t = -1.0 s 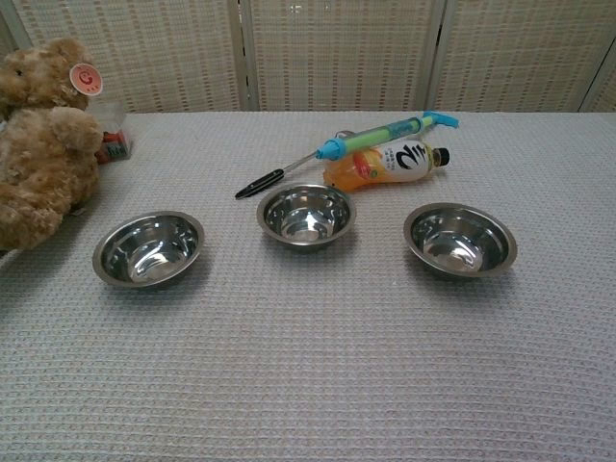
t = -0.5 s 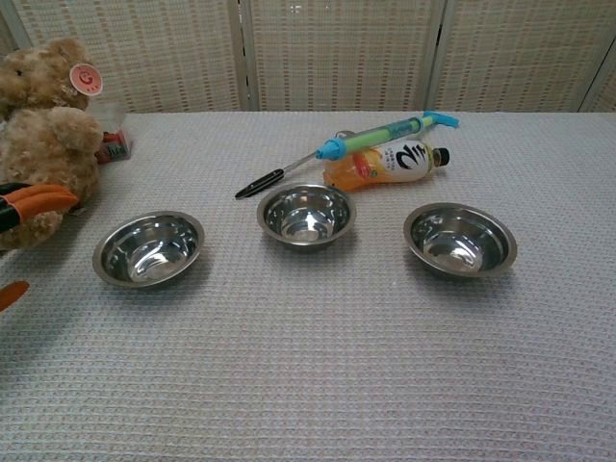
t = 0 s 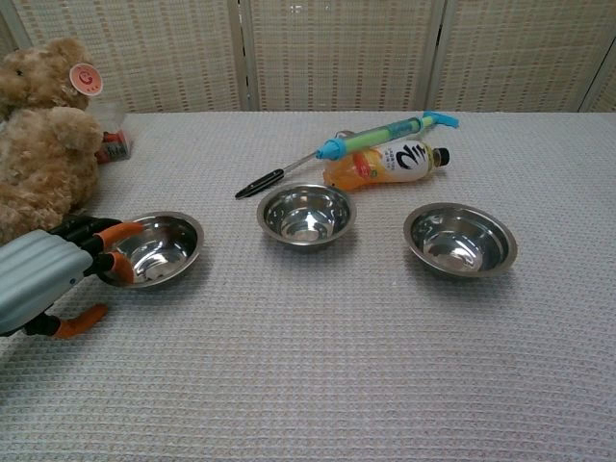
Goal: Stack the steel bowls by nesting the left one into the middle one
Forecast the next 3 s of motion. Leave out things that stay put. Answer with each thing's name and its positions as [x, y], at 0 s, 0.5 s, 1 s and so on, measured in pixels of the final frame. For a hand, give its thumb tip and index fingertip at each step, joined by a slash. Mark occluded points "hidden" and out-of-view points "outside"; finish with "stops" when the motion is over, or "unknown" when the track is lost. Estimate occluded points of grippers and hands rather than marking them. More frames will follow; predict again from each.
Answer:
steel bowl: [148, 250] [188, 211] [283, 197] [302, 210] [310, 216] stops
steel bowl: [460, 242] [460, 242] [460, 242] [460, 242] [460, 242] [455, 235] [435, 209]
left robot hand: [105, 308]/[129, 280] [165, 251]/[168, 238] [252, 232]/[263, 212] [260, 246]/[299, 195] [162, 259]/[209, 192] [74, 246]/[120, 172] [50, 234]/[95, 156]
right robot hand: outside outside outside outside [594, 254]/[582, 179] [495, 279]/[471, 247] [459, 245]/[455, 234]

